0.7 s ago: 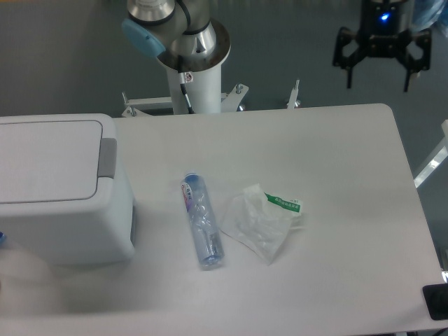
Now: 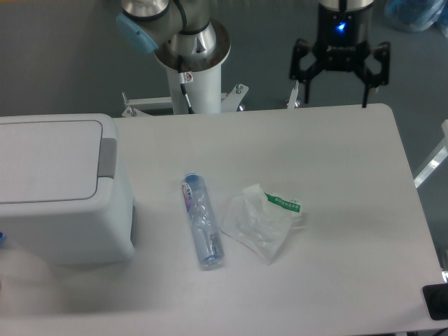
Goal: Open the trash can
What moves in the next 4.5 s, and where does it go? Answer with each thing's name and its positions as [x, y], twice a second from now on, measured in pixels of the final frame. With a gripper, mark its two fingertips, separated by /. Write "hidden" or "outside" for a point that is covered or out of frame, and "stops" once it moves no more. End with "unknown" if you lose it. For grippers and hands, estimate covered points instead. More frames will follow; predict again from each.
white trash can lid: [48, 161] [48, 161] [48, 161] [48, 161] [48, 161] [48, 161] [48, 161] [48, 161] [48, 161] [16, 118]
gripper: [366, 102]/[312, 98] [321, 119]/[267, 115] [265, 143]/[212, 139] [216, 156]/[164, 149] [183, 169]/[132, 158] [171, 171]/[120, 159] [166, 172]/[115, 159] stops

